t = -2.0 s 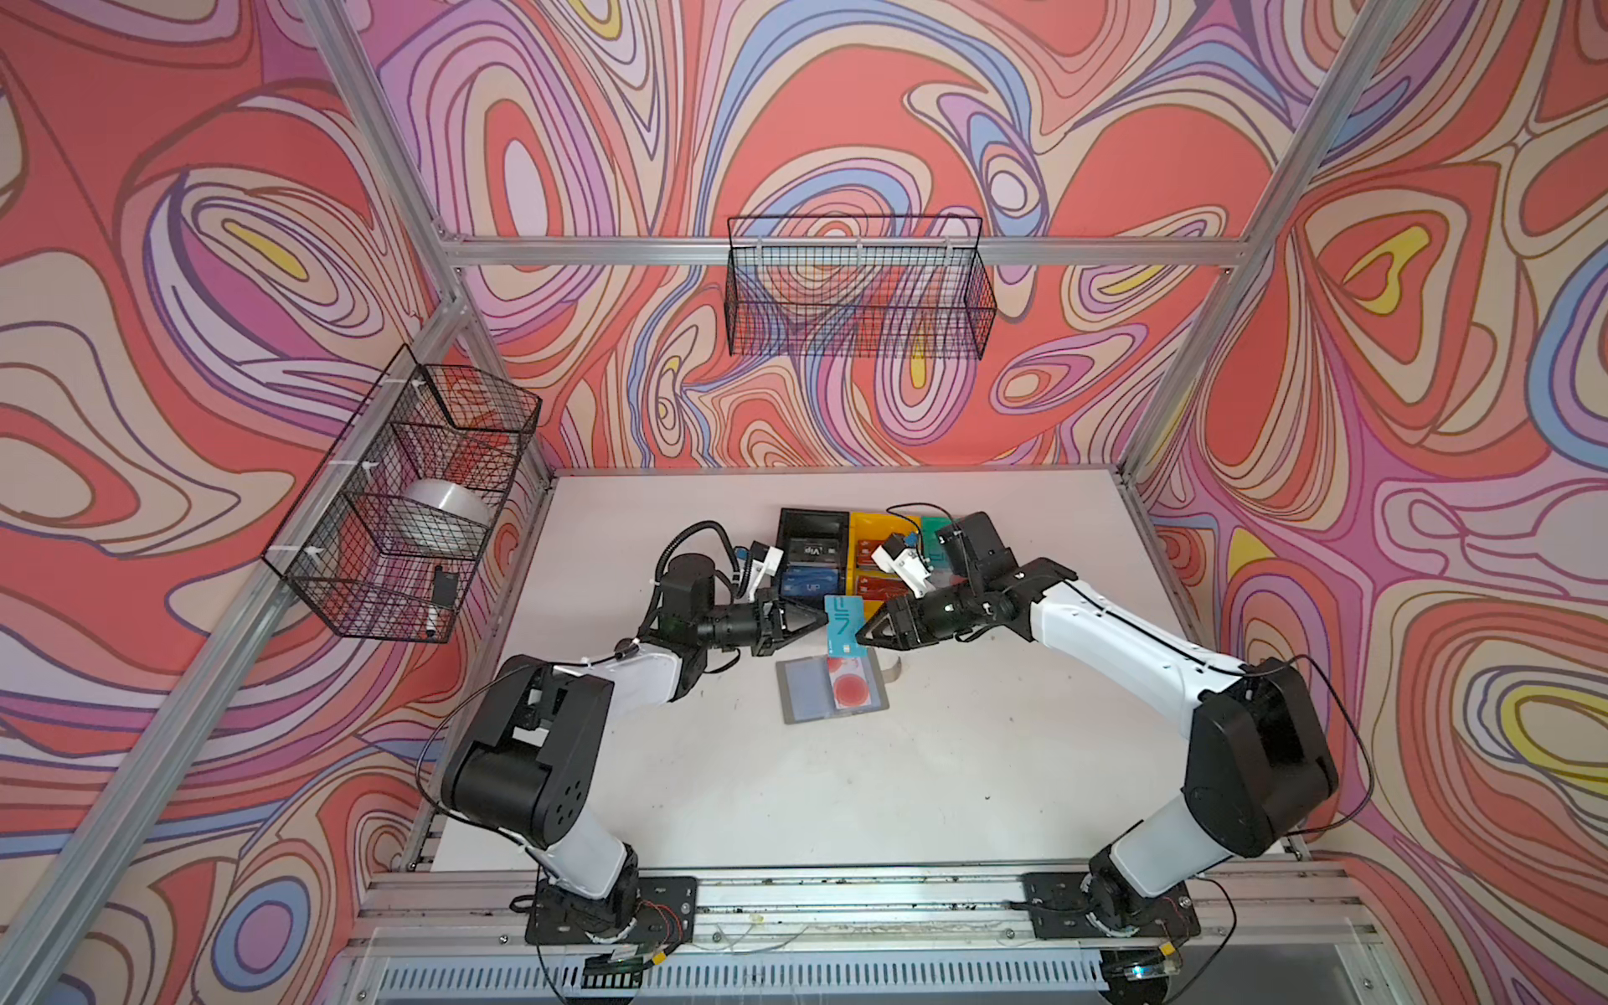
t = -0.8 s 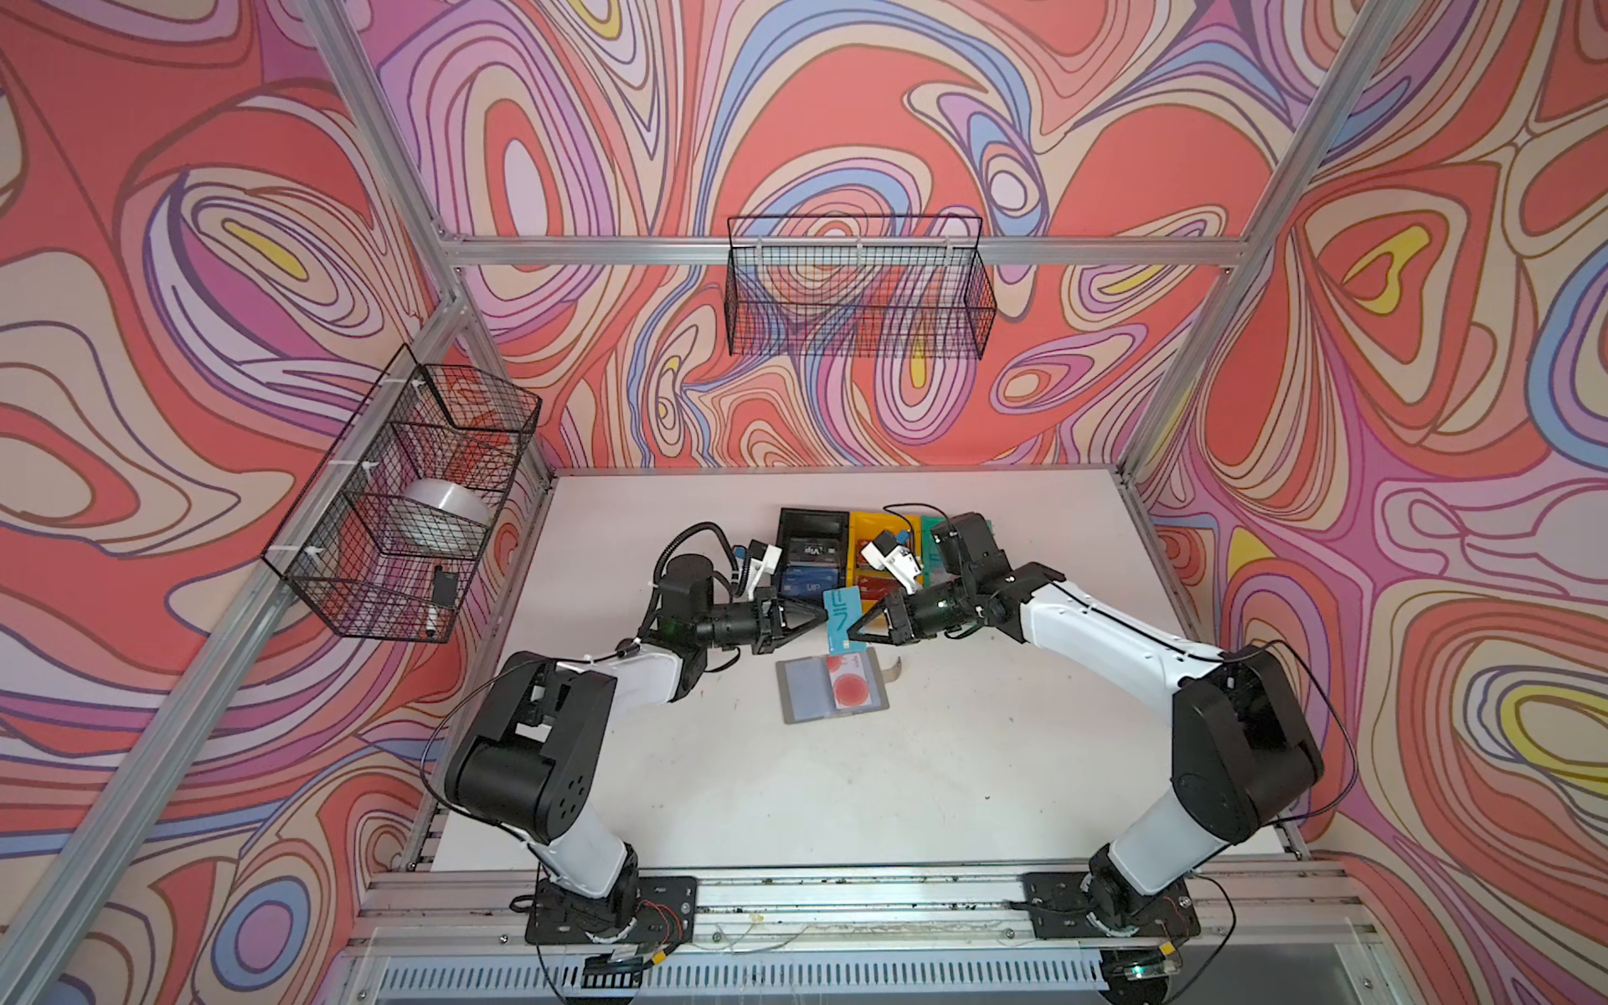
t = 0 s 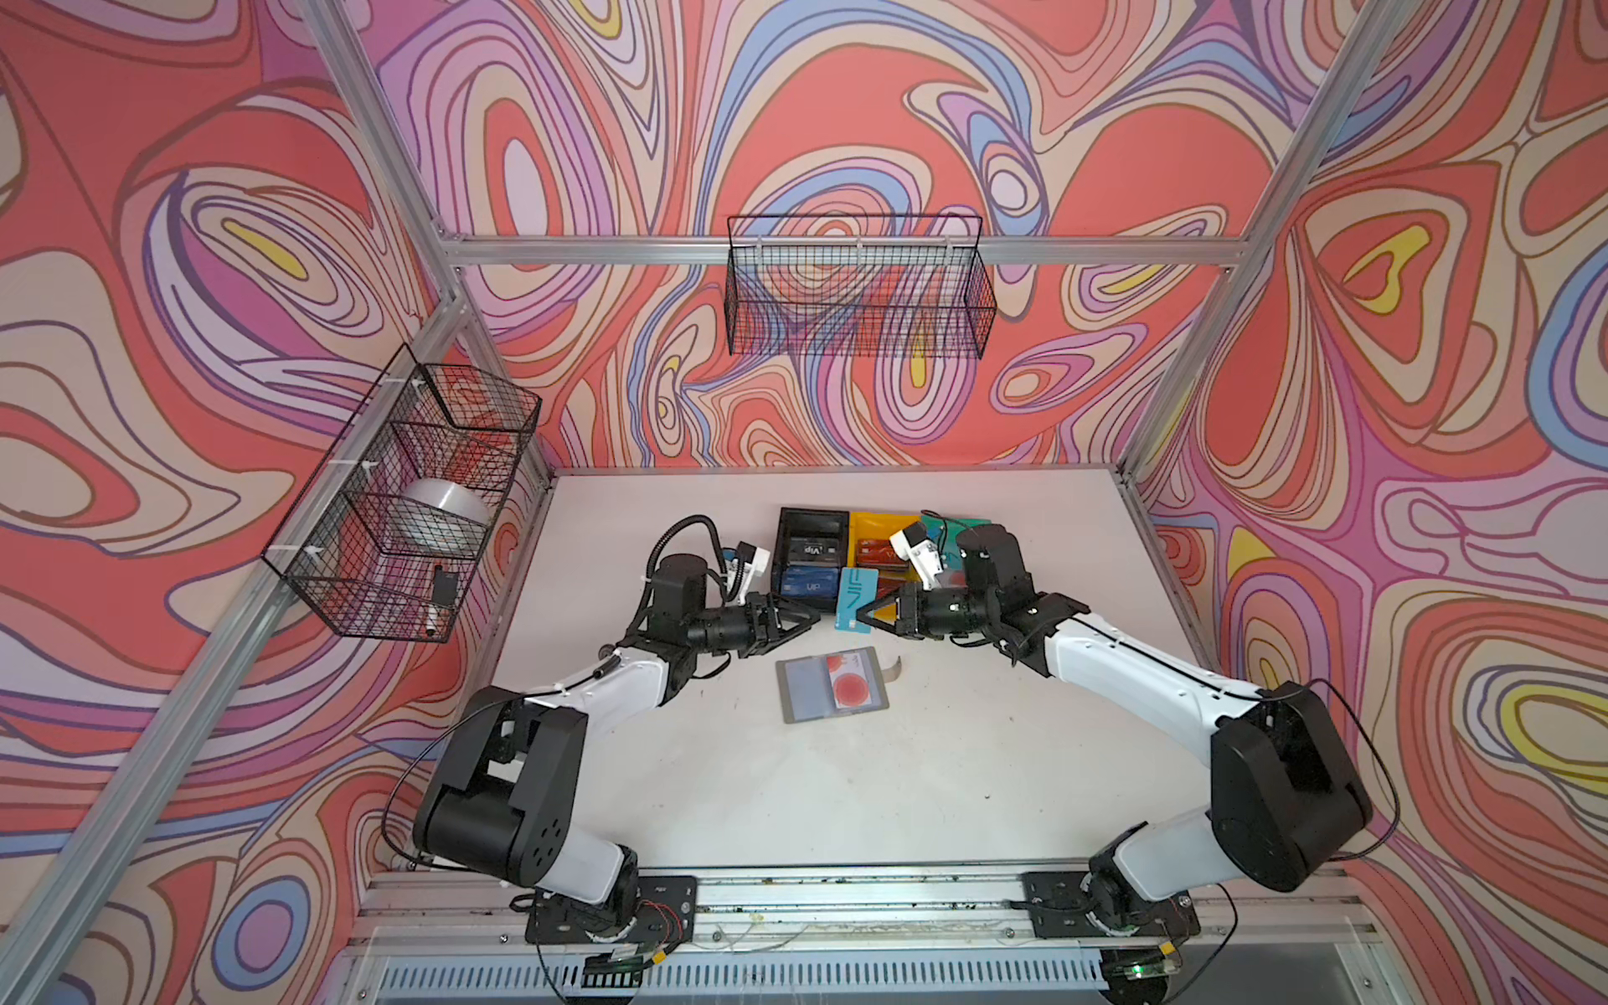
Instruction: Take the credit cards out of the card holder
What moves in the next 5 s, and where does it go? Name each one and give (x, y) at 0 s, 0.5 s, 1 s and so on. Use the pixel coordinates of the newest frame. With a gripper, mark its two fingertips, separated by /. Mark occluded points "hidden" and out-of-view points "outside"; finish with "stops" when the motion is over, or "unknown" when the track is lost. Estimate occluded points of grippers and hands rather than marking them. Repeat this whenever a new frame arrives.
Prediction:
teal credit card: (857, 598) (852, 582) (839, 583) (842, 584) (846, 585) (839, 582) (824, 570) (817, 546) stops
robot's left gripper: (810, 624)/(818, 617) (821, 615)/(829, 609) (824, 613)/(829, 609) (828, 607)/(828, 607) (830, 609)/(830, 609) (826, 610)/(826, 610) (816, 591)/(816, 591) (818, 568)/(818, 568) stops
robot's right gripper: (858, 614)/(859, 614) (851, 595)/(851, 595) (836, 600)/(836, 601) (838, 602)/(839, 602) (836, 605)/(844, 608) (866, 588)/(877, 590) (871, 623)/(882, 629) (861, 594)/(867, 602) (841, 581)/(842, 591) (837, 573)/(834, 582) (831, 558)/(828, 564)

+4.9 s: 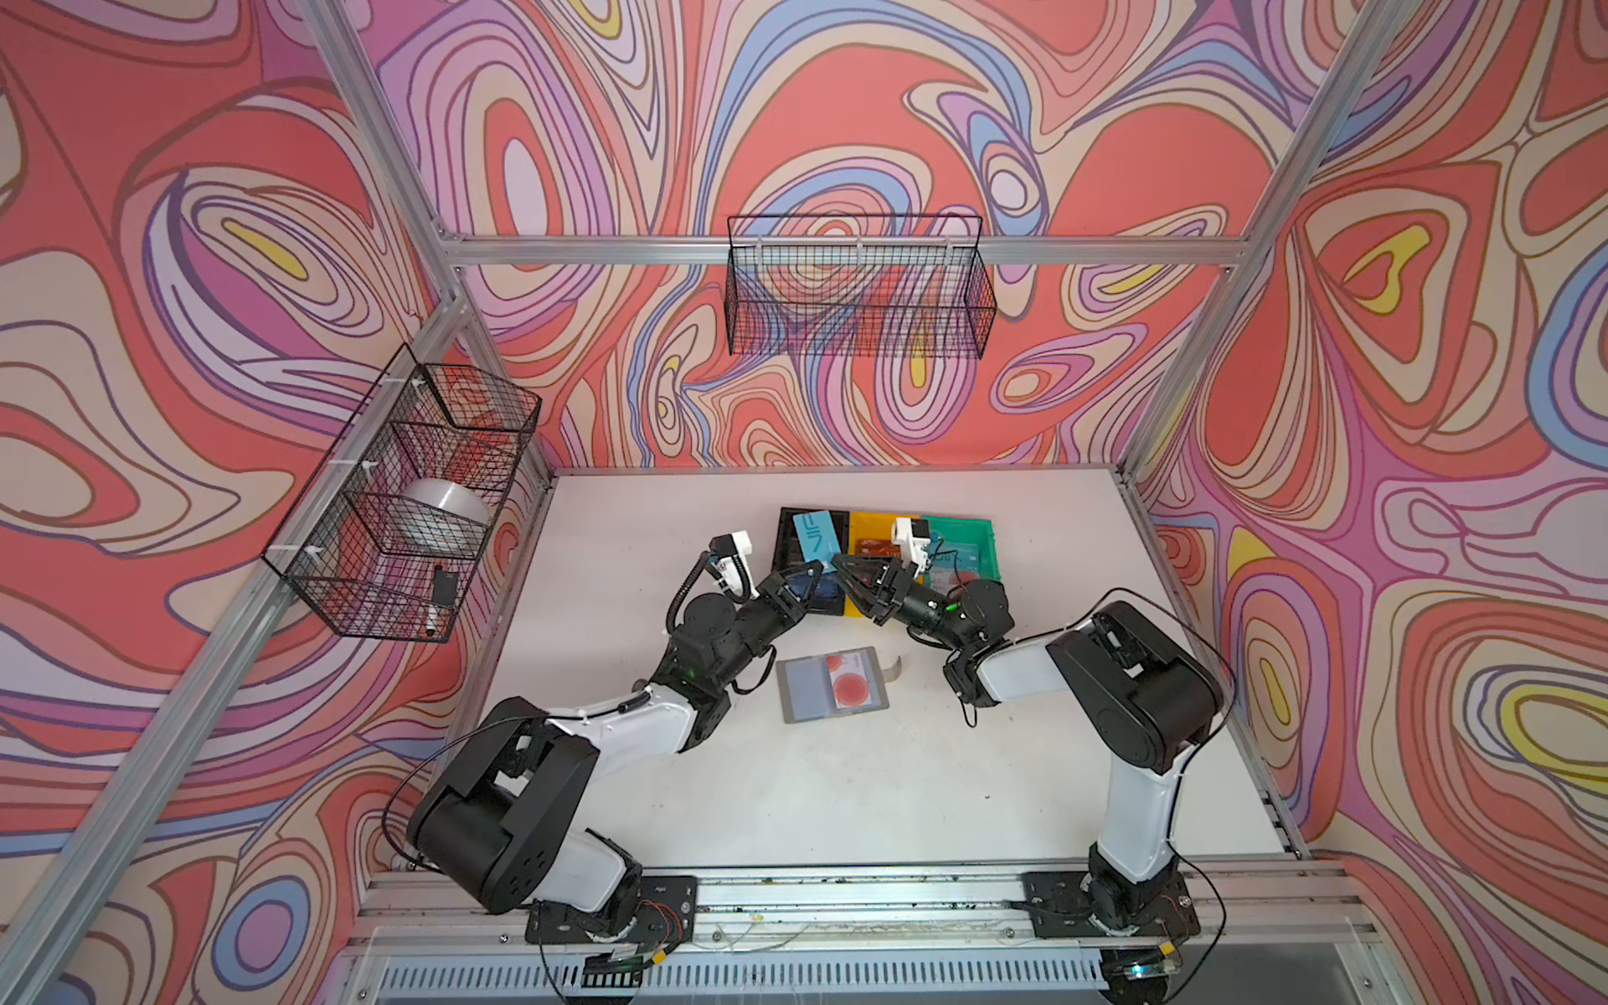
teal credit card: (817, 540) (819, 542) (831, 549) (848, 548) (854, 595) stops
robot's right gripper: (834, 559)/(830, 567) (829, 561)/(829, 561) (845, 566)/(845, 567) (867, 542)/(867, 542) (879, 607)/(879, 607) stops

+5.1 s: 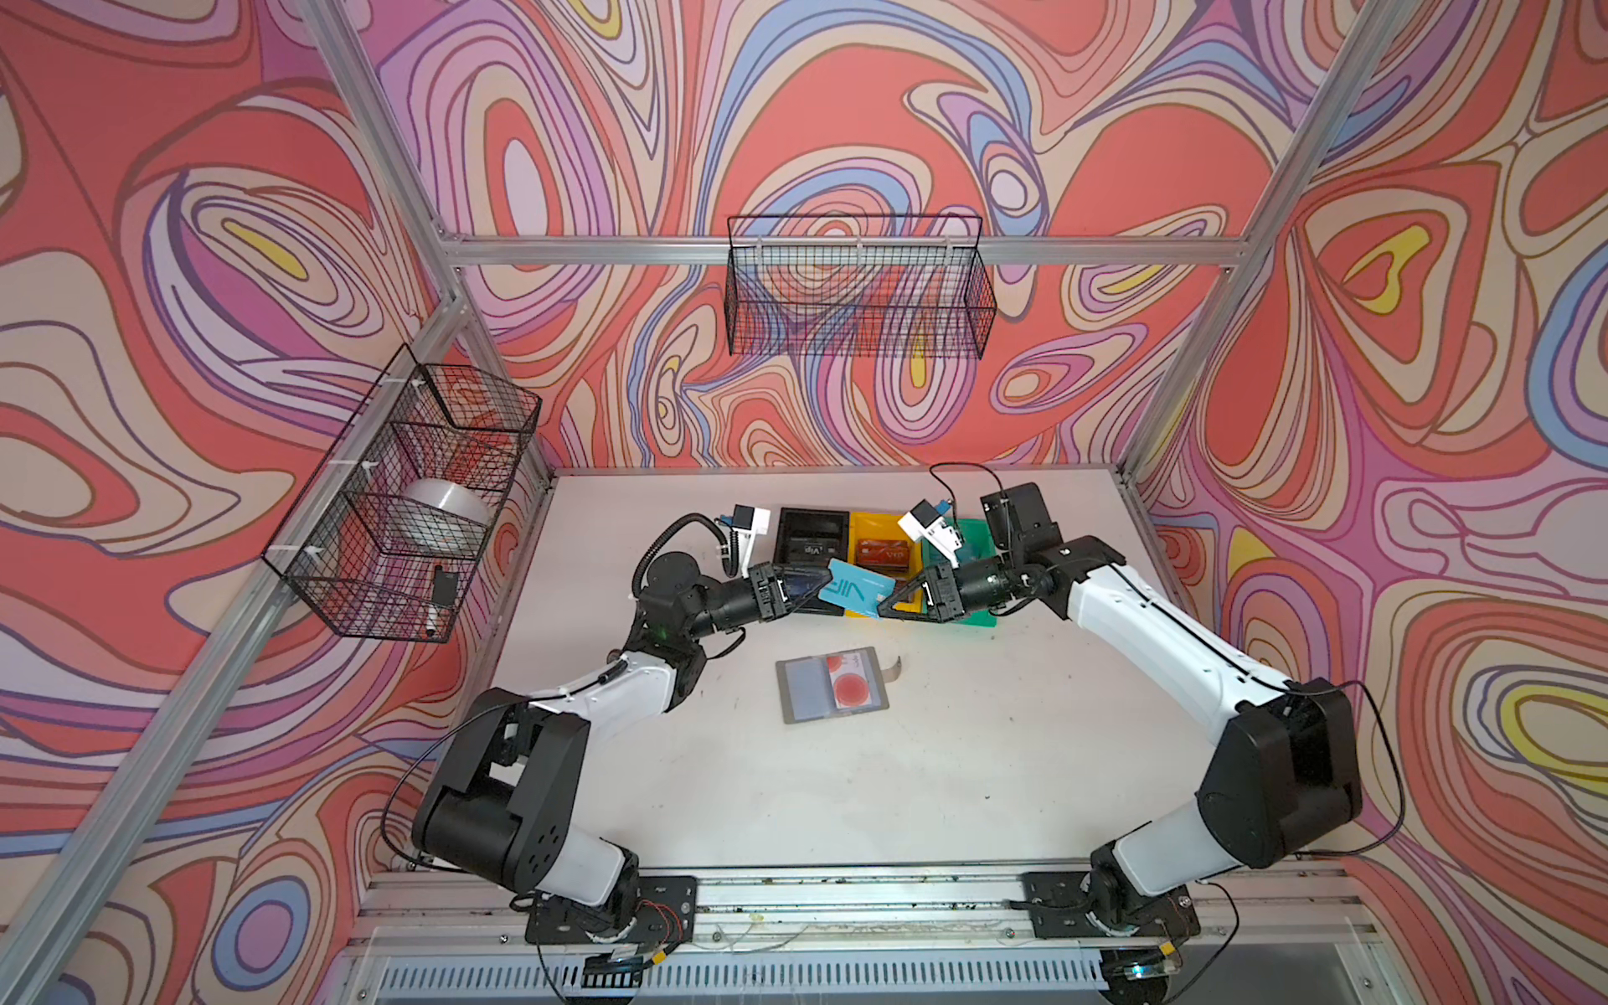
teal credit card: (857, 588) (857, 585) (876, 567) (937, 544) (956, 542) stops
robot's left gripper: (831, 576)/(831, 576) (829, 576)/(829, 576) (821, 603)/(825, 602) (816, 616)/(820, 615) stops
robot's right gripper: (879, 611)/(882, 611) (878, 606)/(879, 606) (896, 586)/(896, 586) (964, 558)/(965, 558) (979, 542)/(979, 542) (970, 562)/(971, 562) (959, 569)/(960, 569) (957, 554)/(958, 554) stops

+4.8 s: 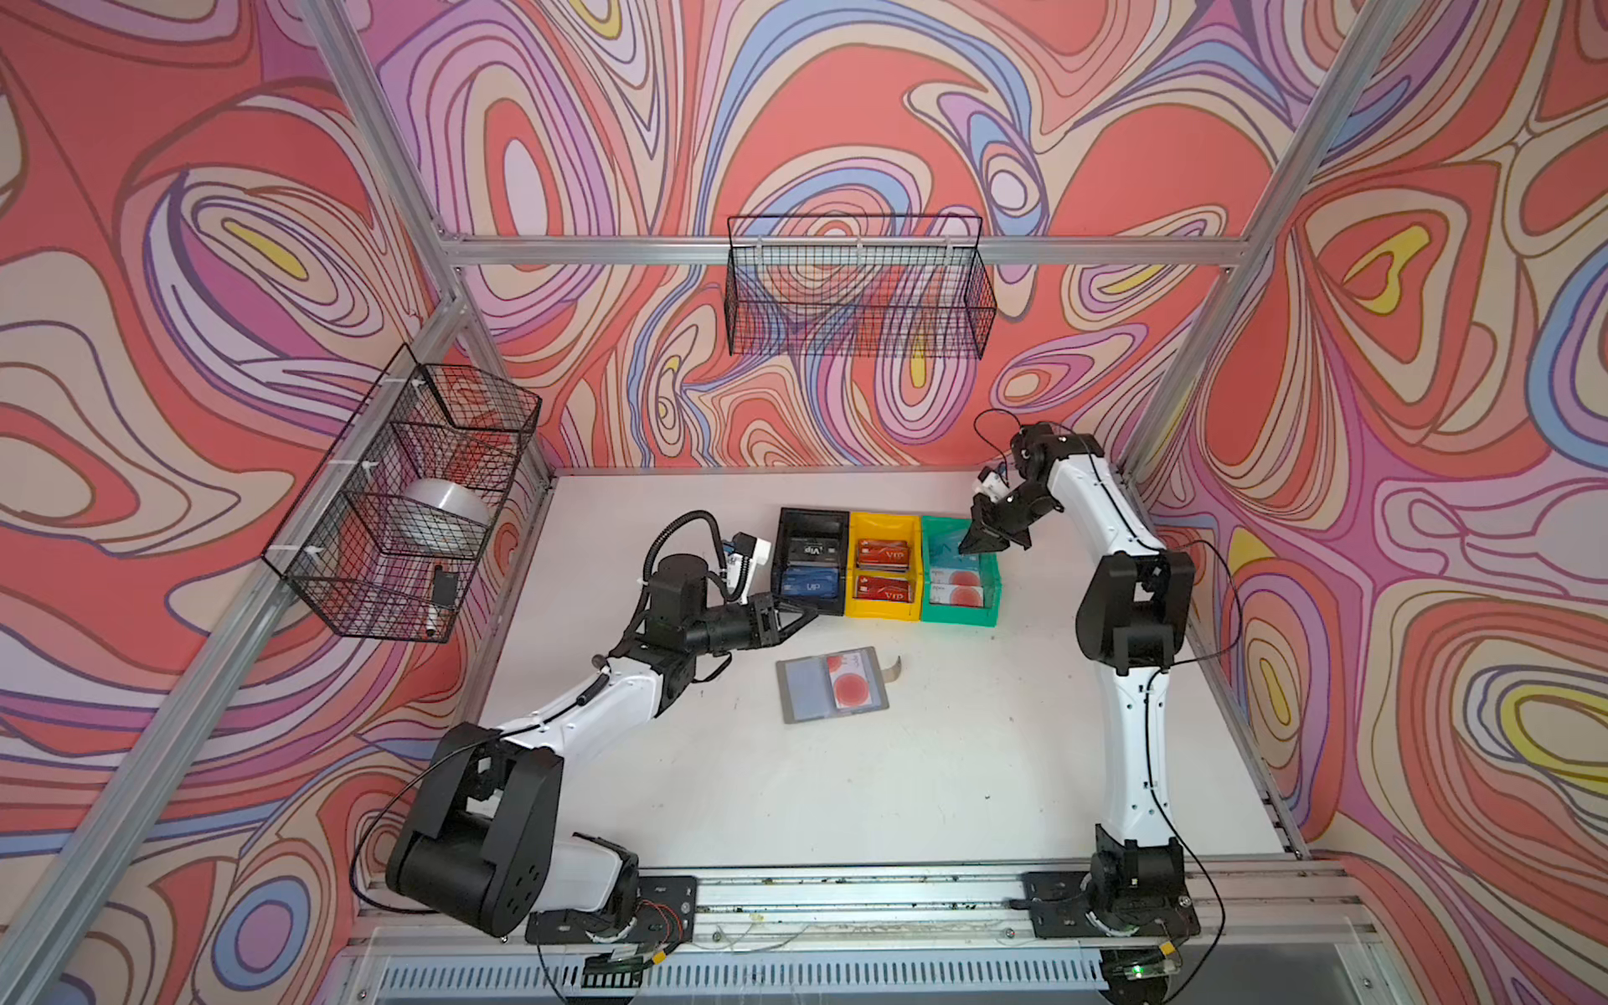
robot's left gripper: (812, 613)/(816, 612) (812, 613)/(816, 612) (813, 614)/(816, 613) (814, 612)/(818, 611) (801, 633)/(807, 631) (796, 670)/(803, 667) (811, 676)/(818, 672) (820, 680)/(827, 676) stops
robot's right gripper: (963, 550)/(963, 551) (964, 547)/(964, 547) (966, 536)/(972, 540) (966, 535)/(976, 540) (891, 582)/(900, 581) (858, 652)/(862, 652) (862, 662)/(863, 662) stops

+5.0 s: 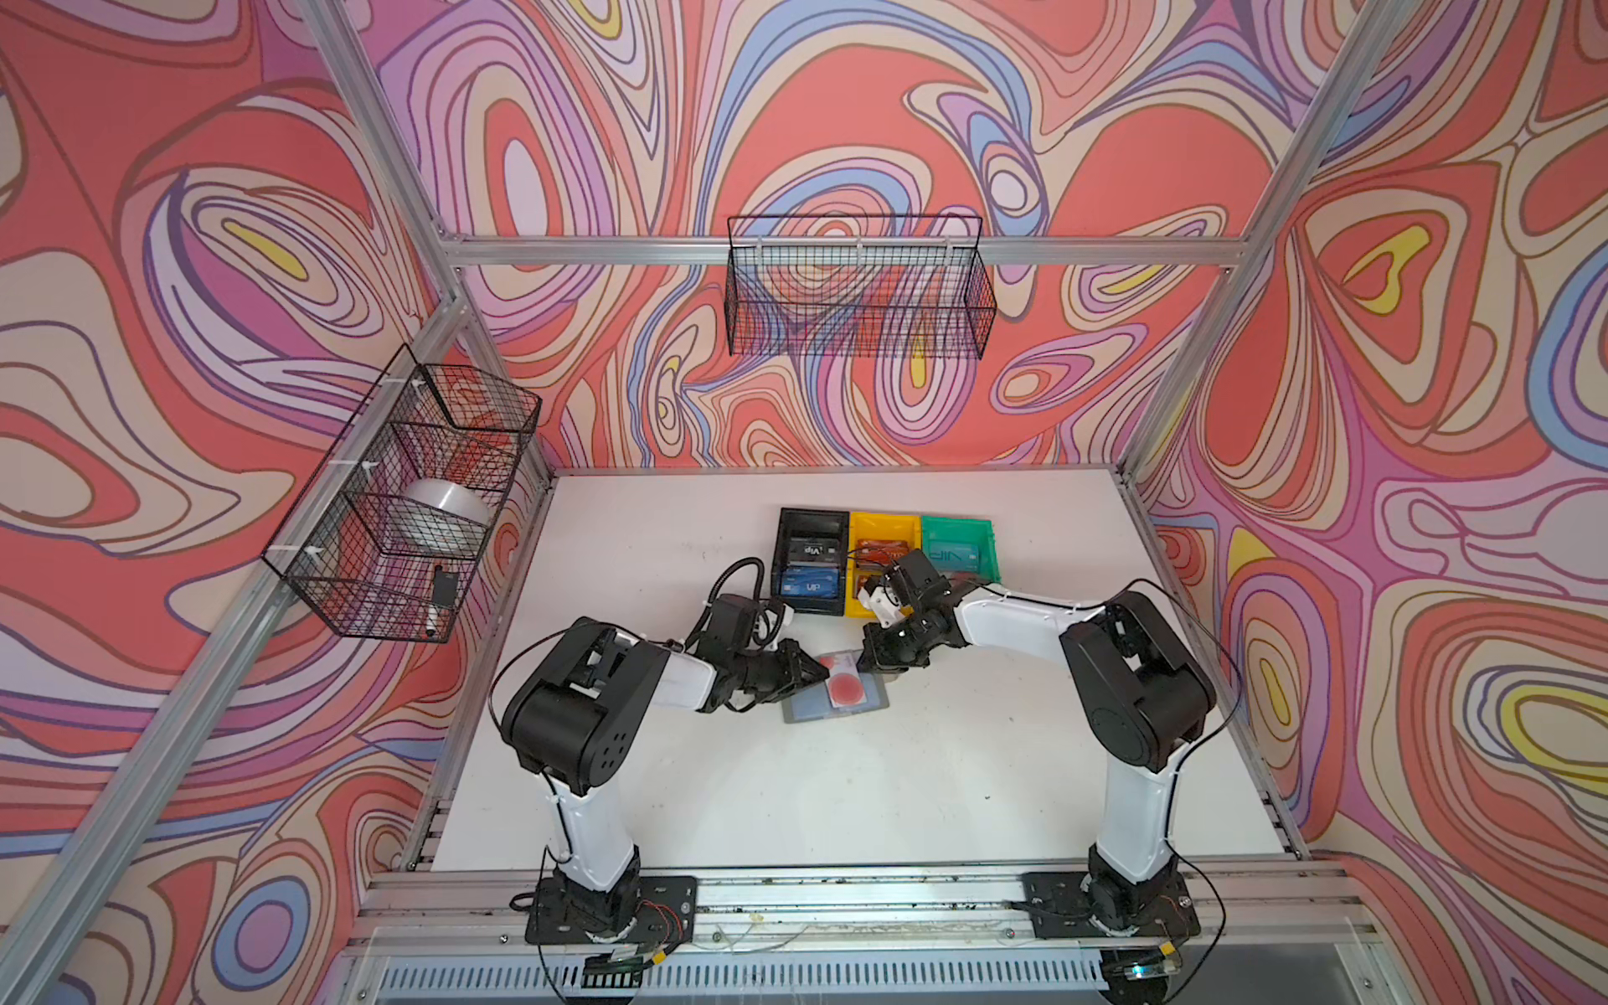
red and white credit card: (844, 681) (844, 681) (833, 681) (816, 678) (812, 667) (833, 642) (841, 632) (845, 632) (847, 633) (851, 633) (876, 642)
robot's left gripper: (825, 677)/(829, 675) (827, 676)/(827, 676) (813, 672)/(813, 672) (793, 674)/(793, 674) (792, 658)/(792, 658) (819, 631)/(819, 631) (823, 624)/(823, 624) (825, 624)/(825, 624) (829, 629)/(829, 629) (825, 642)/(827, 640) (818, 657)/(822, 655)
robot's right gripper: (859, 669)/(860, 669) (859, 669)/(860, 669) (858, 670)/(859, 670) (859, 672)/(860, 672) (858, 640)/(869, 639) (851, 645)/(863, 645) (859, 642)/(871, 643) (857, 641)/(869, 643) (849, 635)/(854, 637) (856, 636)/(856, 636) (877, 642)/(878, 642)

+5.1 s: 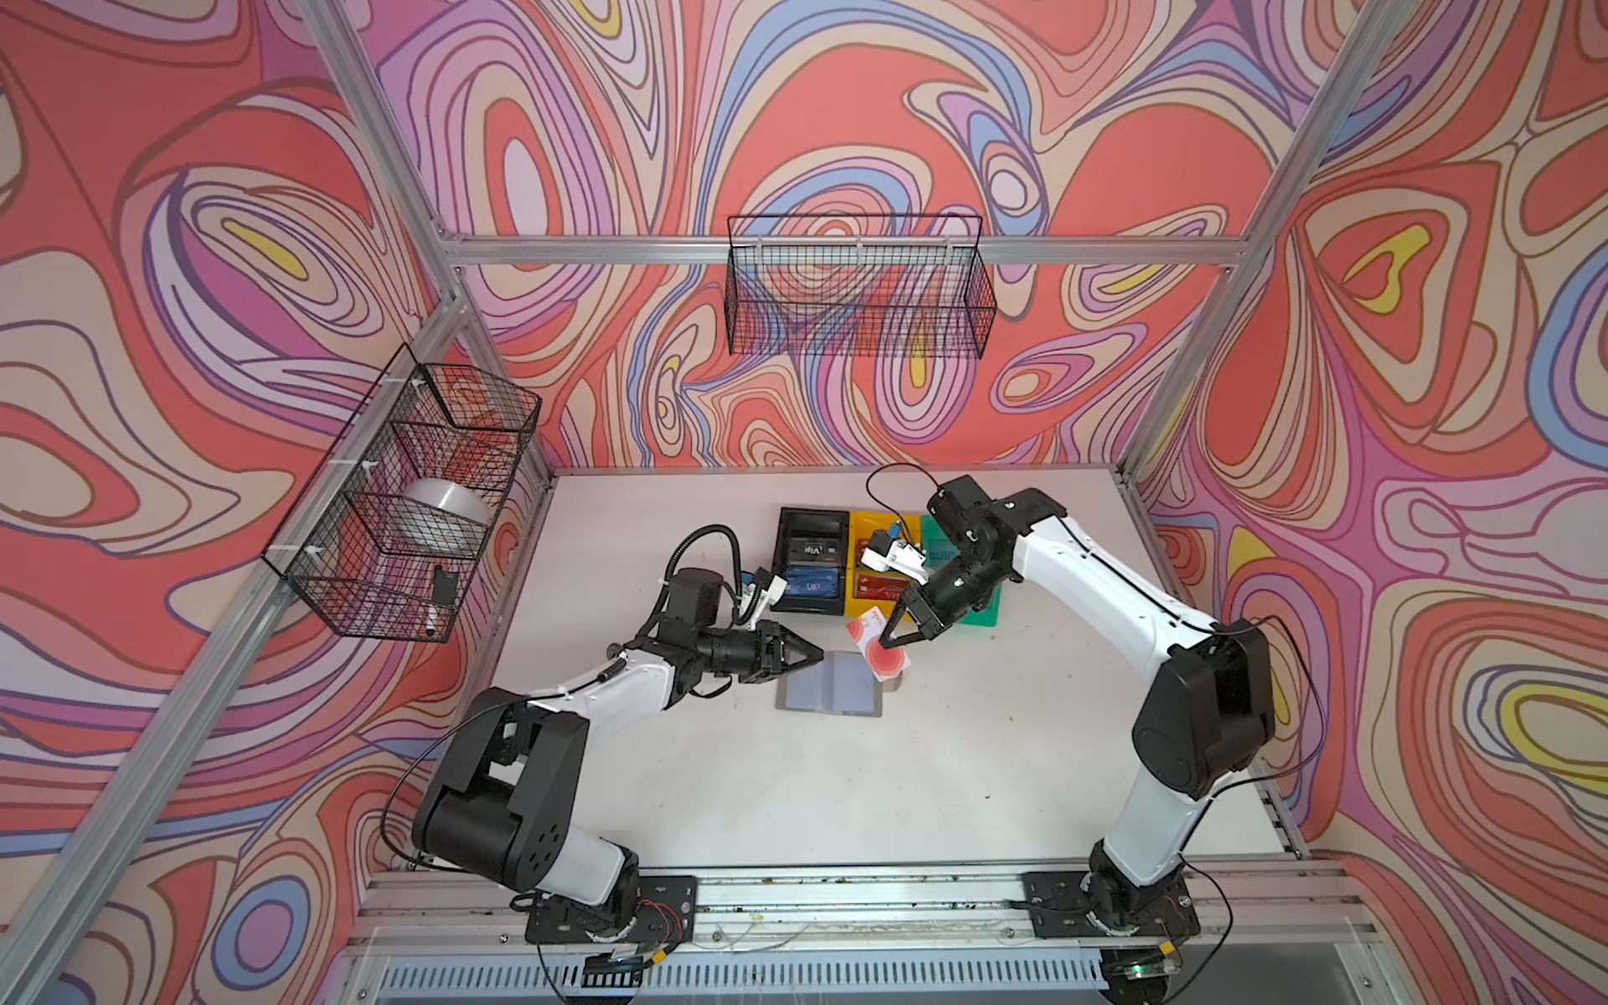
red and white credit card: (879, 643) (965, 588) (970, 570) (962, 583) stops
robot's left gripper: (817, 659)/(822, 656) (818, 656)/(822, 654) (815, 654)/(820, 651) (814, 644)/(819, 642) (814, 646)/(819, 643) (812, 644)/(817, 641) (810, 645)/(815, 642) (810, 645)/(815, 642) (807, 643)/(812, 640) (807, 643)/(812, 640) (758, 600)/(778, 597)
robot's right gripper: (885, 644)/(885, 643) (972, 590)/(972, 589) (981, 568)/(981, 567) (974, 579)/(974, 578) (972, 585)/(972, 584) (969, 589)/(969, 588) (965, 593)/(965, 593) (964, 591)/(963, 588) (964, 590)/(963, 587) (957, 565)/(957, 561) (968, 521)/(986, 498)

